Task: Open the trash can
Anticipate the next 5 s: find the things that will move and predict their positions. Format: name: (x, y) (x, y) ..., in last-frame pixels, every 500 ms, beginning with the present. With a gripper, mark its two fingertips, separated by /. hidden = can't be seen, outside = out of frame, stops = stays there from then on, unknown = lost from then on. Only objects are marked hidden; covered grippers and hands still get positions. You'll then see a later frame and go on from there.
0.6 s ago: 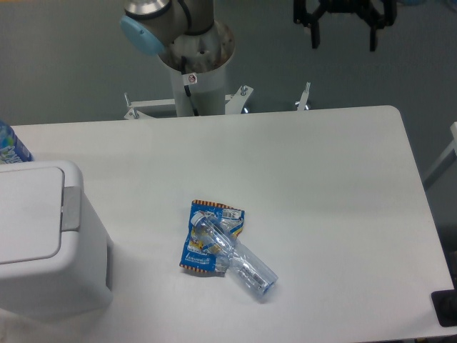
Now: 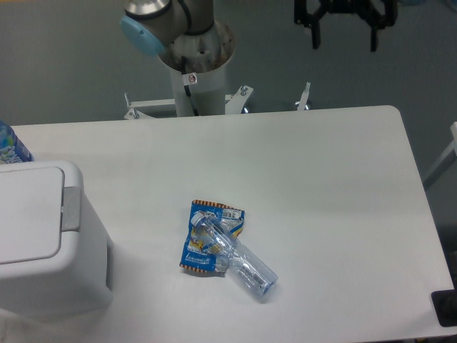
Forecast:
gripper: (375, 46)/(322, 45) (363, 56)/(307, 62) (296, 105)/(240, 109) (221, 167)/(163, 169) (177, 208)/(118, 210) (155, 215)/(95, 216) (141, 217)/(82, 217) (141, 217)/(82, 217) (136, 217)/(78, 217) stops

